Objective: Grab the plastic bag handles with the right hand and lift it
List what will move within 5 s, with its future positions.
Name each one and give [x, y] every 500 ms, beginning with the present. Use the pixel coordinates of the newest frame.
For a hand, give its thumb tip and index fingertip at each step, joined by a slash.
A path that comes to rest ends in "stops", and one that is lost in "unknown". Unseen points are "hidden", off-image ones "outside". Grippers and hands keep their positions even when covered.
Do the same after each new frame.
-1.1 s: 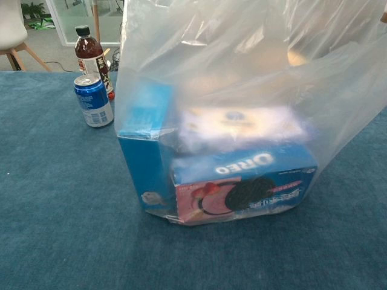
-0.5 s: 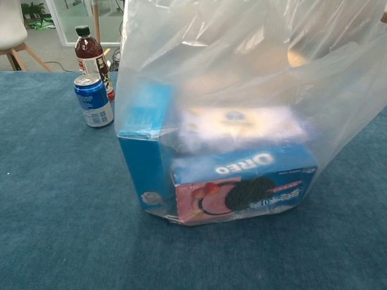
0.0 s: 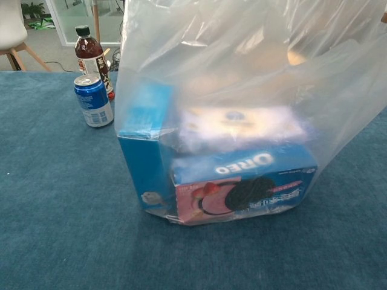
clear plastic bag with snack boxes: [235, 108] [236, 108] [236, 111] [234, 114] [234, 115] [230, 115] [223, 115] [226, 114] [223, 116] [224, 113] [224, 111]
five-fingered robot hand: outside [386, 91]/[367, 7] [384, 106]/[310, 17] [381, 129]/[300, 45] [380, 139]/[315, 57] [344, 152]/[254, 70] [308, 142]/[211, 44] [315, 131]/[213, 26] [288, 104]/[168, 39] [292, 24]/[143, 17] [291, 0]/[145, 2]

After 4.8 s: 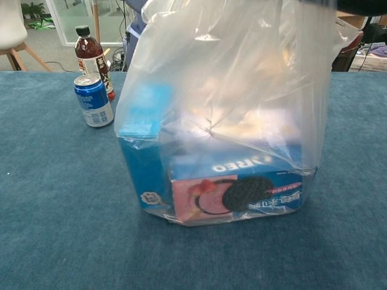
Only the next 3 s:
clear plastic bag with snack boxes: [224, 110] [224, 113] [223, 113] [224, 111] [225, 108] [236, 100] [261, 92]
five-fingered robot hand: [296, 0]/[148, 0] [283, 0]/[140, 6] [277, 0]/[136, 3] [288, 0]/[146, 0] outside outside outside

